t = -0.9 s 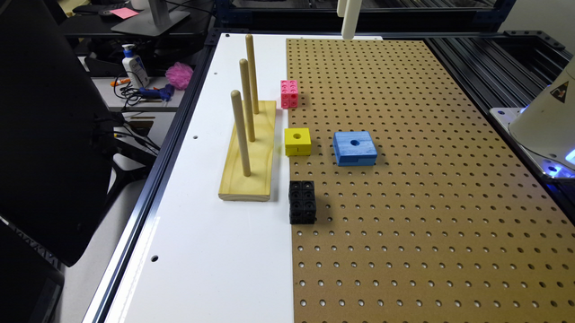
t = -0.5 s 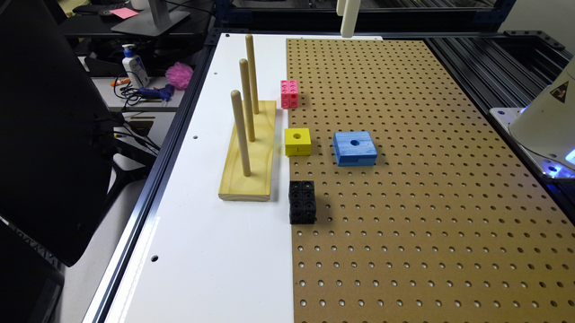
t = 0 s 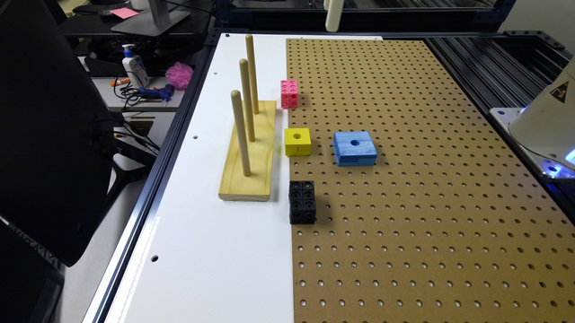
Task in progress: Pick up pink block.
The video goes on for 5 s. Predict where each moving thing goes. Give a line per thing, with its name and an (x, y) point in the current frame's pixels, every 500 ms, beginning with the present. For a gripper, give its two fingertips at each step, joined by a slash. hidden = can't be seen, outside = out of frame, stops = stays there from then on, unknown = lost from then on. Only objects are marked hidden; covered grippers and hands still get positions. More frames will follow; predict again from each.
robot gripper: (332, 30)/(327, 8) (310, 17)/(307, 0) (309, 18)/(306, 0) (305, 50)/(304, 27) (300, 73)/(298, 48) (297, 84)/(296, 59) (294, 95)/(293, 70) (291, 104)/(291, 79) (290, 111)/(290, 87) (290, 111)/(290, 91) (288, 105)/(288, 86)

